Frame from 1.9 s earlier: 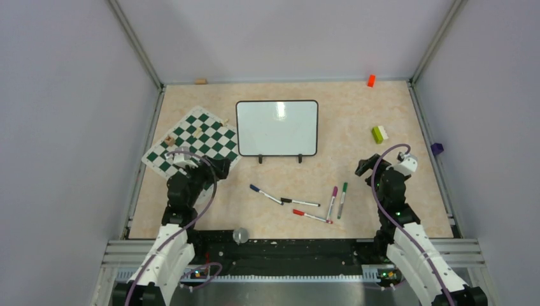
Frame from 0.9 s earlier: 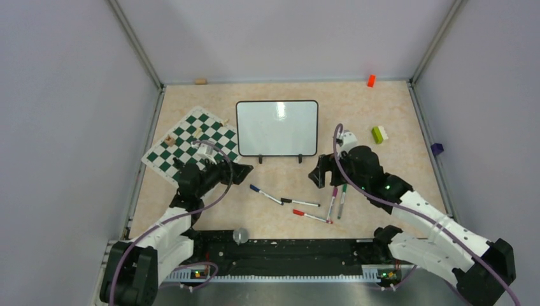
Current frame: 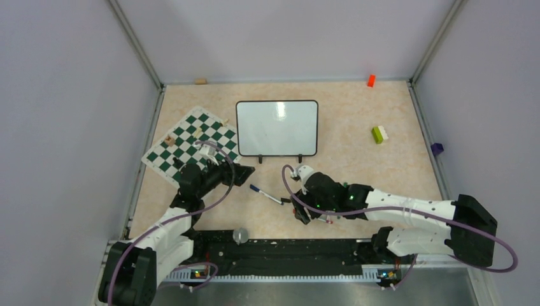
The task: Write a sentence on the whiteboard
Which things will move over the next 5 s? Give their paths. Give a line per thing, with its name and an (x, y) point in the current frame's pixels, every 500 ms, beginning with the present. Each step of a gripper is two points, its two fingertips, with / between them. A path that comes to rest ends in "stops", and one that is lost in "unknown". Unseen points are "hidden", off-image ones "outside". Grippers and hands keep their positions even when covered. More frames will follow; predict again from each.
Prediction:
red marker with white barrel: (314, 217) (311, 215) (304, 209) (297, 203) (292, 199) (288, 199) (287, 199) (287, 199) (287, 180) (286, 170) (285, 169)
red marker cap: (298, 212) (296, 208) (291, 198) (287, 188) (283, 183) (279, 183) (278, 183) (277, 183) (274, 167) (271, 159) (257, 152)
robot's left gripper: (240, 165)/(254, 167) (242, 166)/(255, 169) (243, 166)/(256, 170) (255, 169)/(262, 170) (269, 173)/(273, 172) (278, 177)/(281, 177) (281, 176)/(282, 176) (281, 176)/(281, 176) (275, 160)/(276, 160) (270, 148)/(270, 148) (266, 149)/(266, 149)
robot's right gripper: (296, 216)/(308, 205) (298, 215)/(308, 207) (300, 214)/(300, 213) (291, 192)/(291, 191) (284, 187)/(285, 187) (279, 185)/(280, 185) (279, 186)/(280, 185) (277, 186)/(282, 182) (280, 178)/(294, 170) (283, 170)/(286, 168) (283, 171)/(283, 171)

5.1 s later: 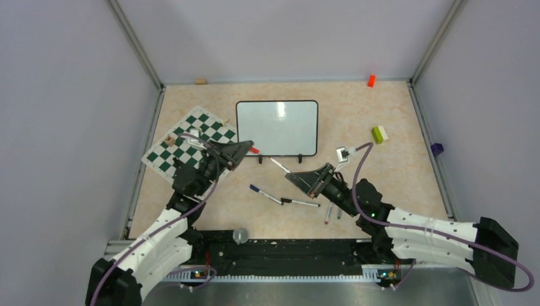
red marker with white barrel: (285, 169) (300, 175) (305, 184) (310, 182) hidden (327, 150) (333, 141) (325, 141) stops
red marker cap: (254, 150) (246, 157) (241, 188) (240, 195) (249, 191) stops
robot's left gripper: (252, 141)/(251, 141) (244, 151)/(245, 150) (240, 183)/(241, 183) (240, 190)/(242, 189) (237, 190)/(245, 186) (227, 177)/(245, 169) (214, 152)/(234, 147) (220, 135)/(235, 133) (233, 121)/(242, 123) (244, 124)/(245, 124) (248, 126)/(249, 126)
robot's right gripper: (287, 174)/(287, 173) (303, 179)/(303, 179) (303, 185)/(305, 185) (303, 186)/(305, 186) (306, 182)/(308, 181) (317, 154)/(318, 154) (330, 140)/(332, 141) (324, 146)/(326, 146) (321, 141)/(323, 141) stops

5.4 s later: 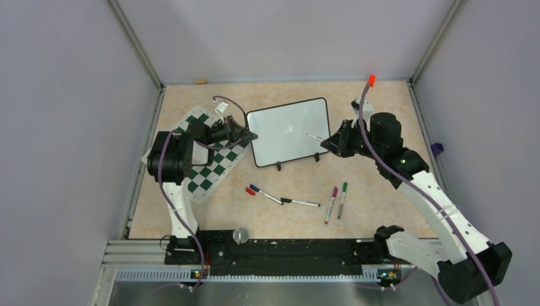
red marker with white barrel: (322, 140) (325, 140) (327, 140) (327, 140) (328, 140) (329, 140) (330, 137) (325, 133) (307, 134) (297, 137) (300, 134)
black-framed whiteboard: (289, 133) (299, 147) (300, 150) stops
robot's left gripper: (257, 135)/(257, 135) (265, 148)/(265, 148) (266, 151)/(266, 153) (262, 153)/(267, 158) (266, 151)/(268, 156) (265, 151)/(268, 157) (266, 149)/(268, 156) (267, 149)/(267, 149) stops
robot's right gripper: (322, 143)/(324, 143) (326, 143)/(327, 143) (326, 144)/(328, 144) (327, 143)/(328, 143) (327, 144)/(329, 144) (328, 143)/(329, 143) (330, 139)/(332, 139) (323, 134)/(325, 134) (305, 137)/(307, 137) (294, 140)/(295, 140) (297, 137)/(299, 136)

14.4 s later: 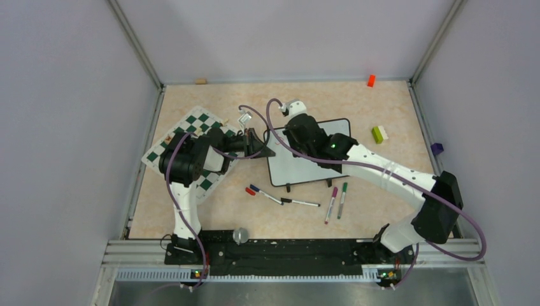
robot's right gripper: (292, 143)/(294, 142) (293, 148)/(295, 147) (294, 147)/(295, 146) (293, 142)/(295, 141) (293, 142)/(295, 141) (298, 144)/(300, 143) (298, 146)/(300, 145) (298, 144)/(300, 143) (299, 140)/(301, 139) (303, 140)/(305, 139) (306, 145)/(308, 145)

